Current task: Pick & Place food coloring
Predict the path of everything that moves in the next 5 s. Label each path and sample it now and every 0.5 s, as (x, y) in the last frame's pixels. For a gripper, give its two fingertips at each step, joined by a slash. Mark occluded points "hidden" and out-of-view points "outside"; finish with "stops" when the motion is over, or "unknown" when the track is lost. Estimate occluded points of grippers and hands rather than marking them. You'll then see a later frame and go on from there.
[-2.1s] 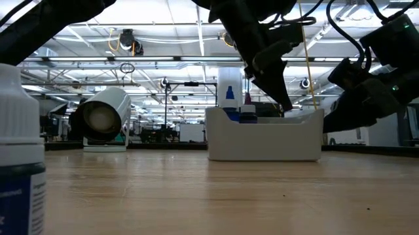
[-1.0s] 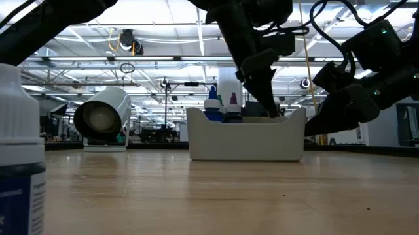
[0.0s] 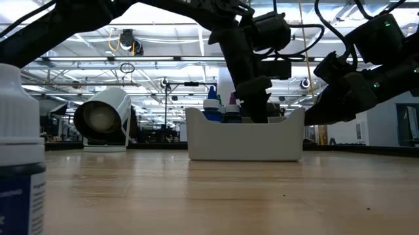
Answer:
robot's left gripper: (267, 130)/(267, 131) (273, 130)/(274, 132) (270, 142)/(271, 144) (272, 141)/(273, 144) (244, 50)/(243, 50) outside outside (112, 17)/(112, 17) (108, 19)/(106, 18) (108, 56)/(108, 56) (96, 24)/(96, 24)
robot's right gripper: (290, 116)/(290, 116) (290, 116)/(290, 116) (289, 115)/(289, 115) (289, 116)/(289, 116) (289, 115)/(289, 115) (290, 116)/(290, 116) (287, 110)/(287, 110) (293, 124)/(293, 124) (315, 150)/(315, 150) (322, 128)/(322, 128) (329, 109)/(329, 109)

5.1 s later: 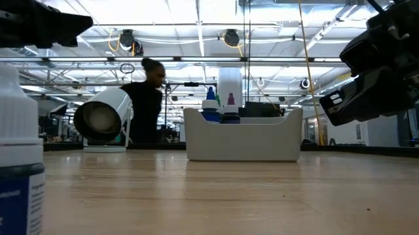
robot's left gripper: (92, 19)/(92, 19) (97, 43)/(96, 43) (104, 52)/(103, 51) (104, 51)/(103, 51) (104, 52)/(103, 51) (104, 52)/(103, 51) (104, 49)/(103, 48) (104, 48)/(103, 47) (104, 48)/(103, 47) (104, 49)/(103, 48) (104, 57)/(103, 56)
robot's right gripper: (331, 106)/(331, 106) (316, 79)/(316, 79) (315, 77)/(315, 77) (308, 85)/(308, 85) (280, 49)/(280, 49) outside outside (42, 5)/(60, 49) outside/(54, 38) outside/(34, 74) (20, 85)/(60, 103)

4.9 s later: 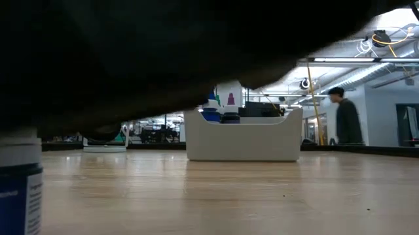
white-capped food coloring bottle: (10, 160) (10, 160) (1, 129) (168, 1) (247, 23) (267, 69) (264, 88) (269, 102) (268, 118) (267, 130) (268, 131)
robot's left gripper: (104, 58)/(102, 56) (104, 56)/(103, 54) (104, 53)/(103, 52) (104, 54)/(103, 52) (104, 54)/(103, 52) (105, 59)/(104, 58) (107, 44)/(106, 44) stops
robot's right gripper: (21, 86)/(61, 104) (21, 82)/(48, 97) (18, 49)/(28, 58) outside (243, 6)/(243, 7) (265, 59)/(265, 60) (260, 72)/(259, 73) (268, 87)/(267, 88) (262, 103)/(261, 104) (261, 111)/(261, 112) (262, 113)/(262, 113)

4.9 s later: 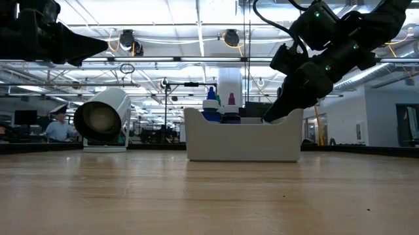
white plastic caddy: (244, 134) (244, 134) (244, 134) (244, 134) (244, 134) (244, 134) (232, 134) (224, 134) stops
blue-tipped food coloring bottle: (211, 122) (211, 122) (211, 122) (211, 122) (211, 122) (211, 122) (201, 122) (194, 122) stops
purple-tipped food coloring bottle: (231, 125) (231, 125) (231, 125) (231, 125) (231, 125) (231, 125) (221, 125) (214, 125) stops
green-tipped food coloring bottle: (217, 125) (217, 125) (217, 125) (217, 125) (217, 125) (217, 125) (208, 125) (202, 125) stops
robot's left gripper: (109, 44)/(108, 43) (109, 45)/(108, 44) (109, 48)/(108, 46) (113, 76)/(113, 76) (140, 122)/(140, 122) (177, 130)/(177, 130) (177, 133)/(177, 133) (173, 138)/(173, 138) (172, 139)/(172, 139) (167, 137)/(167, 137) (143, 93)/(142, 93)
robot's right gripper: (262, 113)/(262, 113) (262, 113)/(262, 114) (271, 85)/(271, 86) (315, 98)/(315, 98) (313, 127)/(313, 127) (299, 132)/(299, 132) (279, 139)/(279, 139) (269, 136)/(269, 136) (268, 137)/(268, 137) (275, 136)/(275, 136) (293, 82)/(293, 82)

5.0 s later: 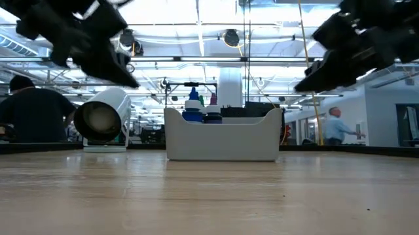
robot's left gripper: (143, 93)/(142, 93) (130, 65)/(130, 65) (109, 44)/(109, 44) (97, 46)/(97, 46) (97, 53)/(97, 53) stops
robot's right gripper: (293, 82)/(293, 82) (321, 58)/(321, 58) (331, 50)/(331, 50) (329, 65)/(329, 65) stops

